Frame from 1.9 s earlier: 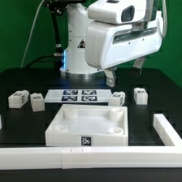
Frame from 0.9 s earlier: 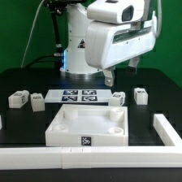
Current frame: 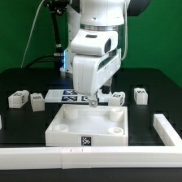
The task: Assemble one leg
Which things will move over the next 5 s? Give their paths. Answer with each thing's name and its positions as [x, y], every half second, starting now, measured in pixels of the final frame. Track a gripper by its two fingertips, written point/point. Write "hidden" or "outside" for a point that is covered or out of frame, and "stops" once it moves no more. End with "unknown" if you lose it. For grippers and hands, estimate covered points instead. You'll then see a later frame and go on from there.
white square tabletop: [89, 125] [89, 125] [89, 125] [87, 127] [85, 127] [98, 129] [102, 130] [118, 132] [121, 132] stops
gripper: [95, 105]/[105, 94] [98, 113]/[102, 103] [96, 119]/[100, 108] [98, 115]/[99, 112] [98, 114]/[98, 113] [103, 115]/[104, 114] [106, 115]/[106, 114] [123, 117]/[123, 117] [124, 118]/[124, 116] [124, 122]/[123, 112] [124, 120]/[123, 109]

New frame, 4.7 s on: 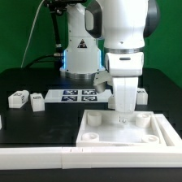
gripper: [124, 123]/[123, 112] [125, 109]/[127, 99] [125, 95]/[130, 87] [119, 93]/[138, 88] [124, 91]/[148, 89] [129, 90]/[152, 88] [131, 90]/[153, 88] [128, 88]/[151, 87] [129, 87]/[150, 86] [130, 92]/[152, 91] [129, 91]/[150, 90]

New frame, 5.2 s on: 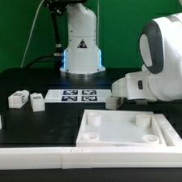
white table leg with tags: [141, 96] [141, 96] [140, 96] [141, 90] [142, 83] [144, 78] [152, 78] [154, 80] [154, 82] [155, 86] [157, 92]
gripper: [129, 94]/[150, 92] [129, 95]/[150, 93] [135, 95]/[144, 94] [135, 91]/[144, 91] [135, 73]/[145, 72] [139, 78]/[149, 77] [146, 76]/[156, 75] [144, 78]/[155, 76] [146, 79]/[157, 77] [145, 83]/[157, 80] [148, 91]/[160, 88]

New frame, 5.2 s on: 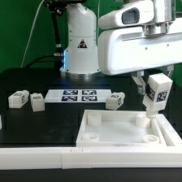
white table leg with tags: [157, 95] [156, 98] [154, 107] [155, 112] [155, 117] [155, 120] [154, 120] [151, 120] stops
gripper: [148, 92]/[160, 90] [147, 96]/[159, 93] [144, 104]/[158, 102] [146, 110]/[159, 107] [146, 114]/[159, 111] [147, 118]/[159, 116] [144, 119]/[163, 115] [139, 120]/[167, 114] [139, 110]/[168, 104] [138, 112]/[167, 105] [137, 115]/[166, 106]

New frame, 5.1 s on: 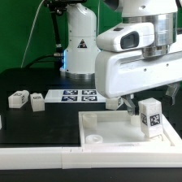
white square tabletop: [121, 133] [121, 133] [124, 132] stops
white table leg with tags: [151, 120] [153, 120] [155, 120] stops
gripper: [137, 114]/[166, 106] [146, 112]/[159, 108] [147, 111]/[163, 109] [149, 109]/[164, 111] [154, 108]/[164, 113] [149, 107]/[171, 115] [144, 109]/[179, 112] [142, 110]/[177, 106] [148, 110]/[170, 106] [151, 109]/[167, 108] [150, 109]/[165, 111]

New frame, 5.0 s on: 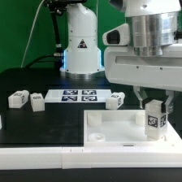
white table leg with tags: [156, 121] [158, 122] [158, 122] [158, 122] [158, 122] [158, 122] [159, 122] [158, 123] [160, 123] [160, 123] [158, 124]
gripper: [150, 109]/[165, 111] [155, 108]/[164, 112] [152, 106]/[171, 115] [150, 107]/outside [145, 109]/outside [150, 111]/[173, 108] [153, 110]/[169, 108] [152, 109]/[167, 111] [157, 108]/[167, 113] [162, 108]/[168, 113] [153, 106]/[179, 114]

